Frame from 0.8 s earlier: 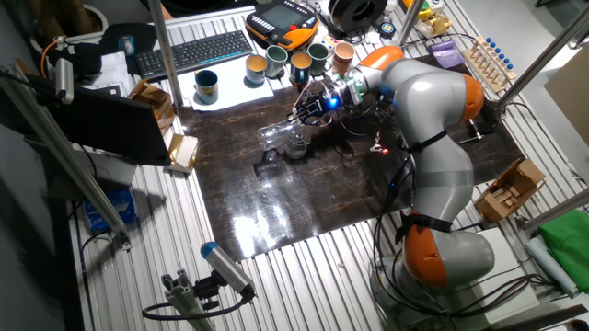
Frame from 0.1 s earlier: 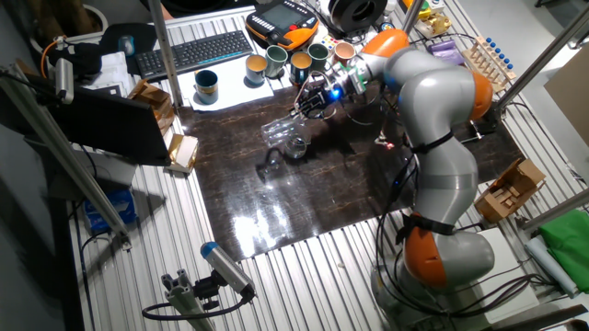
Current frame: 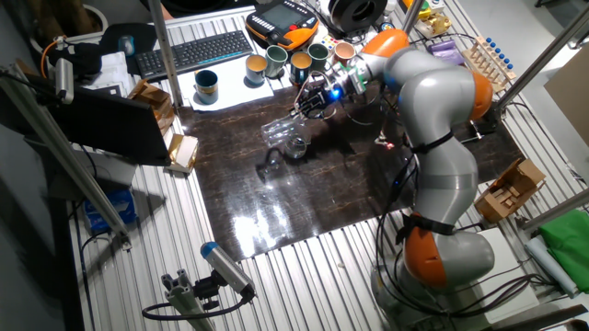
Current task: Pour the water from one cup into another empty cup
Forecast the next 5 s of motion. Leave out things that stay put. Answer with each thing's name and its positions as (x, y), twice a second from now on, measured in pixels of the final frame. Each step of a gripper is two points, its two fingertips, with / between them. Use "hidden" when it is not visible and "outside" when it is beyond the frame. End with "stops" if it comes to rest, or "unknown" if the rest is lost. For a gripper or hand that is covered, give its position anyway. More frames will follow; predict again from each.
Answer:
tall clear plastic cup: (283, 131) (288, 126) (295, 121) (306, 117) (319, 117) (327, 117) (332, 117) (337, 119) (340, 120) stops
gripper: (289, 116)/(289, 117) (292, 111)/(293, 112) (300, 106)/(300, 107) (307, 104)/(308, 104) (316, 103)/(317, 103) (322, 105)/(322, 105) (325, 107)/(326, 107) (329, 110)/(330, 110) (331, 113)/(332, 113) (331, 117)/(332, 117) (329, 120)/(330, 120)

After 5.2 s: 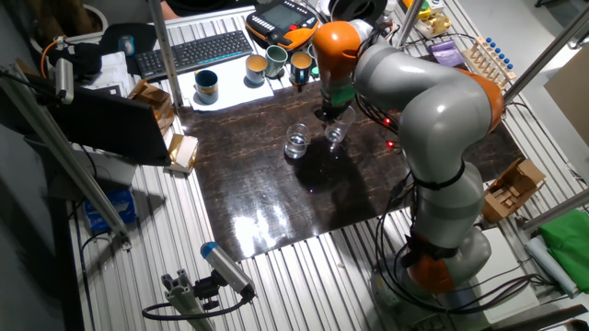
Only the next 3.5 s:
gripper: (329, 121)/(330, 121) (328, 123)/(329, 123) (328, 124)/(328, 123) (327, 124)/(328, 124) (326, 124)/(329, 123) (322, 124)/(332, 119) (319, 116)/(329, 112) (321, 110)/(321, 110)

